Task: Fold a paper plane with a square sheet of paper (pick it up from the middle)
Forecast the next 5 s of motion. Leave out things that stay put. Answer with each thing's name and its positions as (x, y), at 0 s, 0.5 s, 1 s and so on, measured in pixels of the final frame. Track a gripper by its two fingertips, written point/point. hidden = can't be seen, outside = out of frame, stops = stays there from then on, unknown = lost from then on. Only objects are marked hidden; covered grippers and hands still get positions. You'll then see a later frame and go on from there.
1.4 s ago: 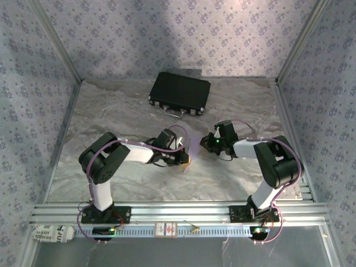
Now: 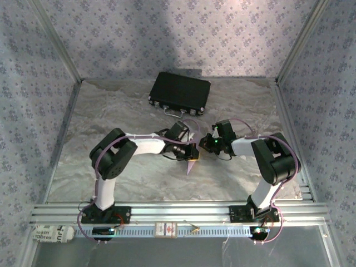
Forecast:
purple paper plane: (194, 152) (194, 152) (194, 152) (195, 152) (195, 152) (195, 152) (196, 151) (196, 150) (190, 145) (175, 142) (167, 144)
robot's left gripper: (199, 159)/(199, 159) (195, 163)/(195, 163) (189, 170)/(189, 170) (182, 164)/(183, 164) (183, 158)/(186, 157) (185, 159)/(188, 158) (188, 161)/(191, 160) (190, 162)/(192, 161) (191, 162)/(191, 162) (171, 148)/(171, 148) (164, 153)/(164, 153)
robot's right gripper: (200, 145)/(200, 145) (200, 145)/(200, 146) (200, 145)/(200, 146) (200, 144)/(202, 145) (205, 154)/(207, 155) (202, 156)/(204, 157) (200, 160)/(201, 161) (199, 161)/(200, 162) (199, 161)/(200, 162) (198, 155)/(199, 155) (194, 154)/(196, 155)

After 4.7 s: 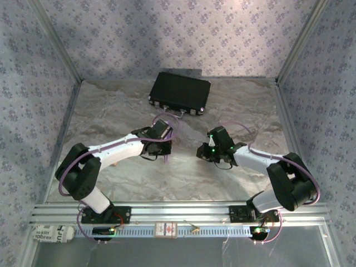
purple paper plane: (168, 141) (166, 146) (167, 147) (168, 148) (168, 149) (169, 149) (170, 149) (168, 149) stops
robot's left gripper: (166, 150)/(166, 150) (163, 155)/(163, 155) (163, 157)/(164, 157) (163, 160)/(165, 160) (163, 160)/(167, 160) (164, 160)/(170, 160) (163, 161)/(171, 160) (161, 152)/(172, 151) (110, 135)/(130, 131) (97, 135)/(116, 132) (100, 128)/(119, 126)
robot's right gripper: (197, 154)/(199, 155) (193, 153)/(195, 154) (192, 152)/(194, 153) (192, 153)/(194, 153) (192, 152)/(194, 153) (196, 151)/(198, 152) (202, 147)/(204, 148) (218, 140)/(227, 143) (248, 132)/(268, 137) (243, 130)/(262, 131) (234, 131)/(252, 130)

